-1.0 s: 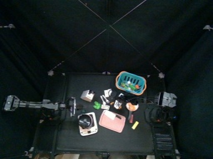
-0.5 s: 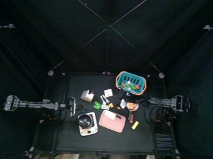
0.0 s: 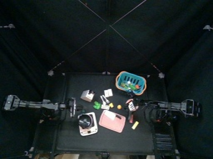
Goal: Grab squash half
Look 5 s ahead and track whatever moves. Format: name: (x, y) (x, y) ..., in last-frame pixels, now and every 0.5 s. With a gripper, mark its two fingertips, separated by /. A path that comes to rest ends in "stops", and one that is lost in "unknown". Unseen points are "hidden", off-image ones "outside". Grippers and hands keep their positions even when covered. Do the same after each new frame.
robot's right gripper: (122, 107)/(126, 104) (124, 105)/(129, 104) (128, 106)/(133, 104) (129, 108)/(134, 105) (129, 109)/(134, 106) (129, 109)/(134, 106) (129, 109)/(133, 106) (128, 107)/(132, 104) (128, 107)/(133, 104) (129, 109)/(134, 105) (128, 109)/(134, 106)

